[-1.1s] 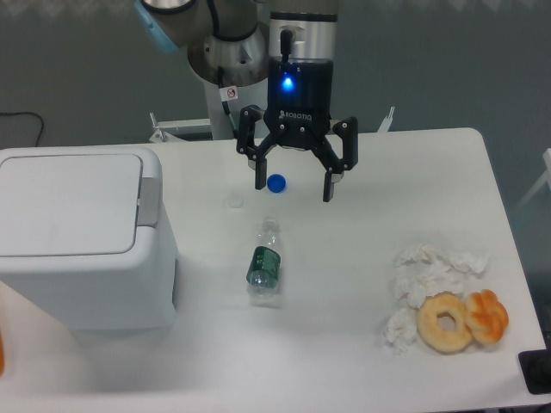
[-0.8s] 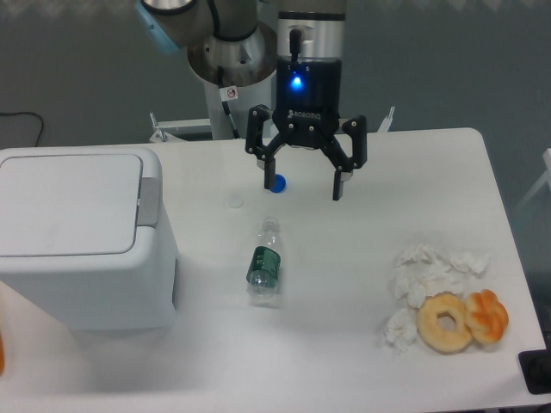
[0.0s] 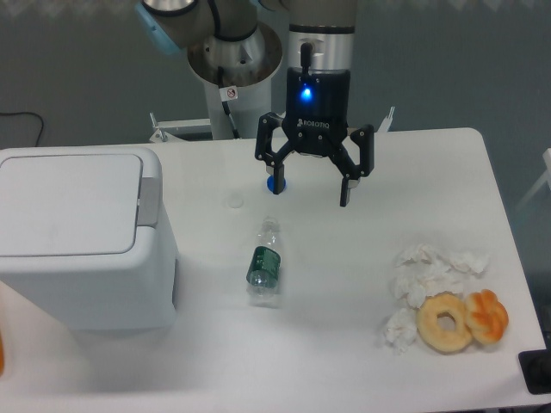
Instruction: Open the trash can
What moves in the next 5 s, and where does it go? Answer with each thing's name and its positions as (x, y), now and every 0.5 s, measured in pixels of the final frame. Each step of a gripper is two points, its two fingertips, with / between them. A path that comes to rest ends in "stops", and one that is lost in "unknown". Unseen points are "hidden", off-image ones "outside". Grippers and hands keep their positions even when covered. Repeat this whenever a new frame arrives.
white trash can lid: (67, 205) (67, 205) (67, 205) (67, 205) (67, 205) (67, 205) (67, 205) (67, 205) (67, 205) (52, 199) (17, 187)
gripper: (342, 205)/(281, 194) (332, 215)/(272, 202) (297, 225)/(234, 208) (255, 229)/(192, 208) (227, 234)/(167, 210) (226, 234)/(167, 210) (216, 233)/(157, 207) (213, 232)/(154, 206) (214, 234)/(155, 208) stops

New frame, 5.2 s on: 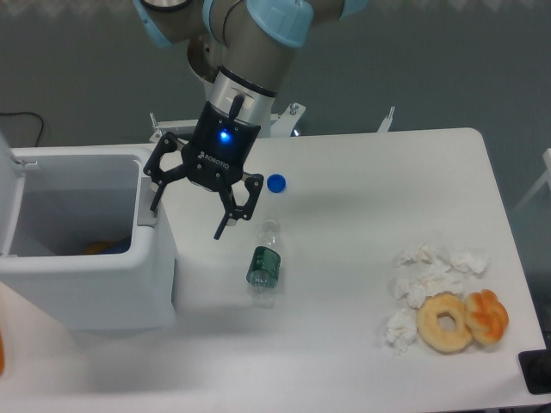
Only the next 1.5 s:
gripper: (216, 236)/(158, 210) (225, 232)/(165, 207) (297, 229)/(231, 212) unknown

